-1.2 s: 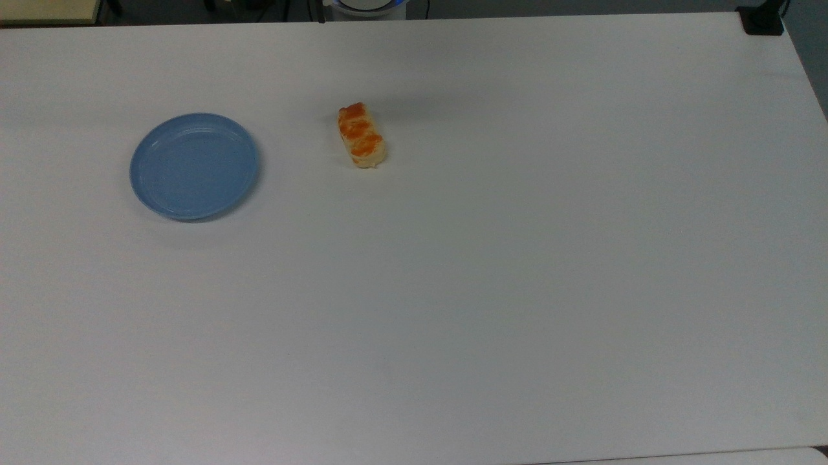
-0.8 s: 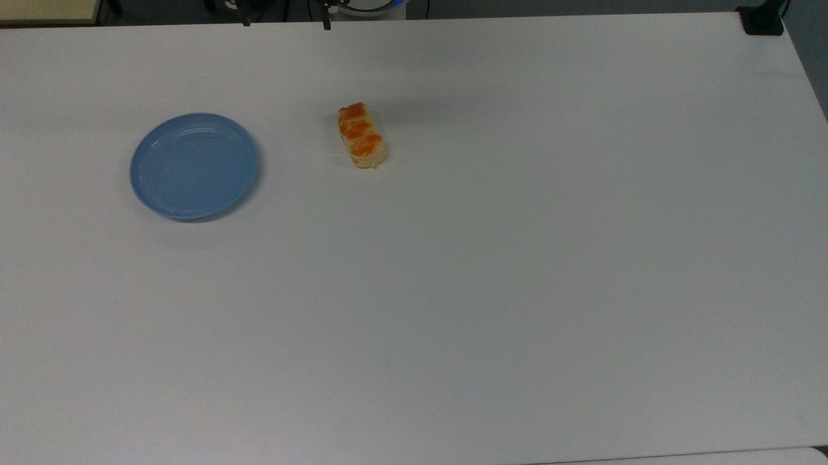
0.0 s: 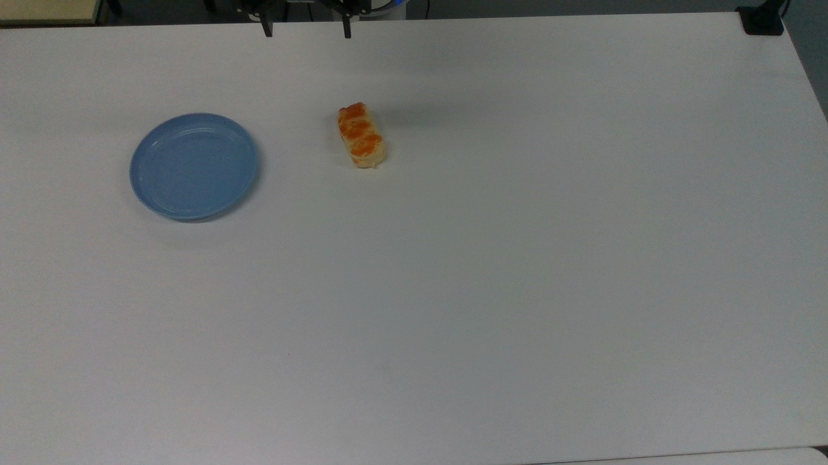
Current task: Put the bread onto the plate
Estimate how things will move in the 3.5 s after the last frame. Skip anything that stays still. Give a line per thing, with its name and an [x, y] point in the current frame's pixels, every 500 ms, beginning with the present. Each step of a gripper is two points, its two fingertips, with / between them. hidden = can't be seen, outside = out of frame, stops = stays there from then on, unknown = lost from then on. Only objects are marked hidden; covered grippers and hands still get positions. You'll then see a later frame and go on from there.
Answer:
golden bread loaf: [362, 136] [362, 136] [362, 136] [357, 133] [332, 125] [186, 135] [189, 172] [189, 174]
gripper: [274, 32]/[345, 33] [332, 80]/[393, 71] [344, 128]/[395, 116] [343, 144]/[382, 133] [325, 128]/[351, 122] [172, 140]/[203, 137] [173, 181]/[209, 178] [142, 130]/[207, 139]

